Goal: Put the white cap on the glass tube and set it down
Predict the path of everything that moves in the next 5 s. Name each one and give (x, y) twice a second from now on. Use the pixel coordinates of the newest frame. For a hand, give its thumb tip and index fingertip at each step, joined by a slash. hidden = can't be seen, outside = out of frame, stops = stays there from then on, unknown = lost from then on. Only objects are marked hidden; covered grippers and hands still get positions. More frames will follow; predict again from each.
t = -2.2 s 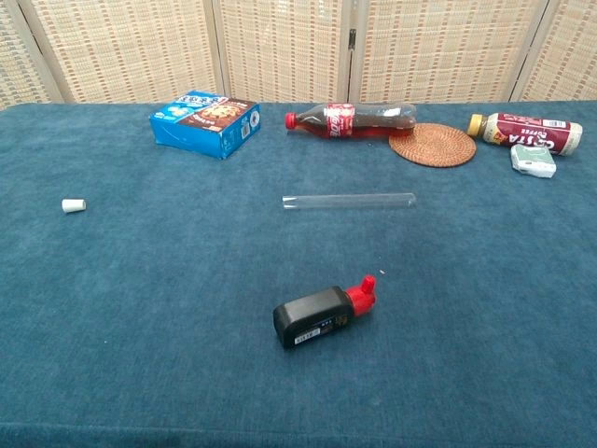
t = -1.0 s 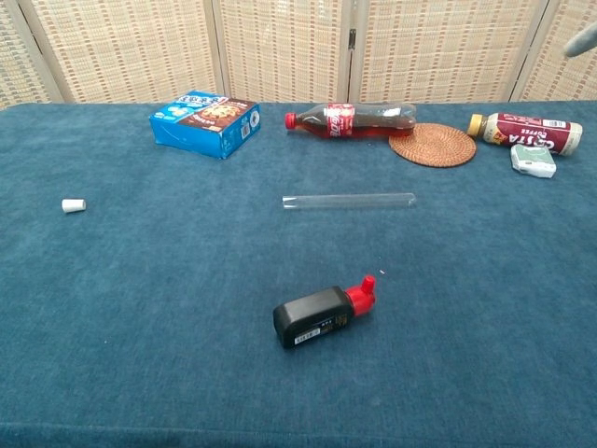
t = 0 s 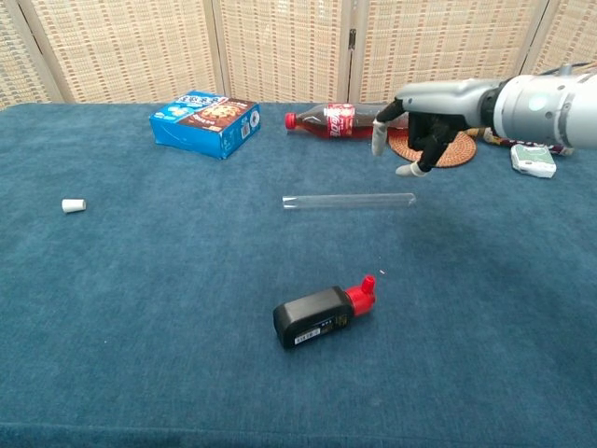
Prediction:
clear glass test tube: (349, 201) (349, 201) (349, 201) (349, 201) (349, 199) (385, 160) (460, 112) (503, 114) (504, 129) (503, 133) (503, 135)
left robot hand: outside outside outside outside outside outside (4, 147)/(41, 120) (11, 201)/(65, 182) (14, 220)/(59, 205) (18, 218)/(59, 204) (28, 212)/(69, 198)
right robot hand: (397, 171)/(377, 153) (371, 195)/(355, 181) (353, 204)/(340, 192) (348, 208)/(338, 197) (345, 205)/(339, 195) (382, 166)/(375, 156) (458, 120)/(448, 108) (501, 122)/(490, 111) (503, 137)/(492, 123) (503, 141)/(491, 129) (504, 143)/(491, 132)

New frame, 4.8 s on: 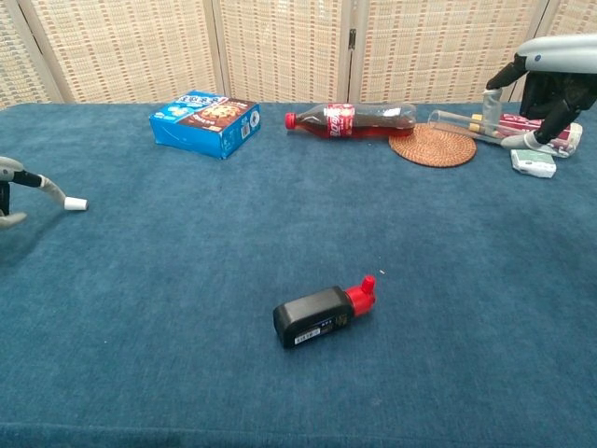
clear glass test tube: (502, 134) (506, 136) (514, 135) (514, 134) (517, 137) (515, 141) (516, 143) (518, 144) (518, 145) (518, 146) (508, 146)
small white cap: (76, 203) (81, 201) (86, 200) (87, 200) (87, 200) (87, 200) (87, 200) (87, 200) (87, 200) (86, 198) (86, 176)
left robot hand: (24, 216)/(65, 202) (35, 204)/(76, 192) (41, 200)/(83, 187) (47, 165)/(82, 144) (68, 167)/(96, 118) (77, 191)/(106, 139) (84, 197)/(111, 145) (86, 200)/(113, 149) (86, 202)/(112, 152) (86, 202)/(112, 152) (86, 178)/(111, 125)
right robot hand: (503, 143)/(490, 132) (506, 144)/(494, 132) (516, 143)/(504, 128) (516, 143)/(505, 128) (518, 144)/(507, 131) (516, 149)/(505, 135) (517, 151)/(507, 137) (518, 153)/(509, 139) (518, 154)/(508, 141) (518, 155)/(509, 142) (509, 155)/(499, 142)

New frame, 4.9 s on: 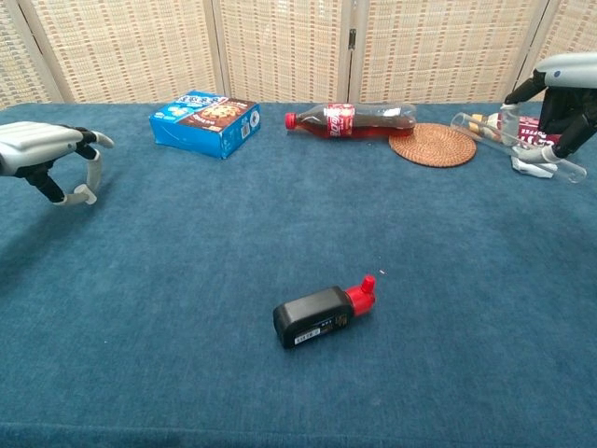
clear glass test tube: (519, 147) (479, 143) (385, 121) (315, 101) (290, 90) (280, 87) (281, 90) (279, 92) (277, 93) (271, 97) (326, 140)
small white cap: (86, 194) (87, 127) (95, 49) hidden hidden (225, 4) (228, 9) (233, 14) (228, 18) (201, 51) (249, 140)
left robot hand: (87, 196)/(112, 145) (86, 128)/(107, 69) (91, 49)/(114, 0) outside (209, 0)/(235, 0) (217, 1)/(245, 0) (222, 5)/(249, 0) (228, 12)/(253, 0) (234, 14)/(257, 0) (233, 16)/(261, 0) (181, 57)/(224, 0)
right robot hand: (520, 156)/(509, 144) (479, 151)/(469, 137) (387, 133)/(380, 119) (316, 116)/(313, 101) (293, 107)/(288, 92) (285, 104)/(282, 90) (286, 107)/(281, 92) (284, 107)/(280, 92) (279, 105)/(276, 90) (281, 108)/(278, 94) (328, 147)/(323, 134)

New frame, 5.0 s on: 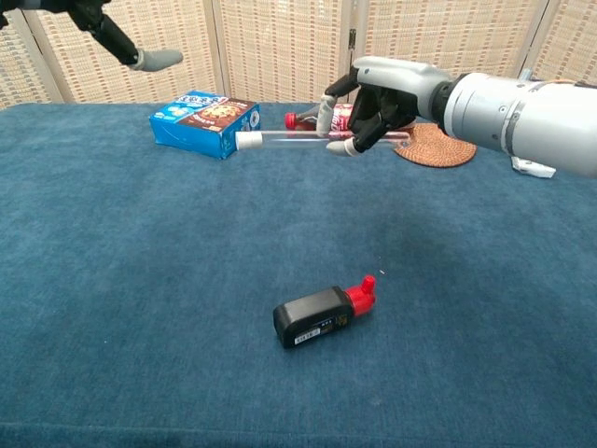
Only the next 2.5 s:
clear glass test tube: (326, 140) (334, 183) (334, 201) stops
small white cap: (249, 140) (264, 178) (267, 204) stops
left robot hand: (181, 57)/(224, 0) (138, 86)/(185, 10) (138, 93)/(185, 18) (124, 96)/(169, 23) (57, 106)/(83, 38) (0, 117)/(8, 51)
right robot hand: (328, 147)/(323, 134) (332, 189)/(330, 178) (333, 205)/(328, 190) (345, 191)/(334, 164) (465, 136)/(451, 115) (577, 95)/(564, 86)

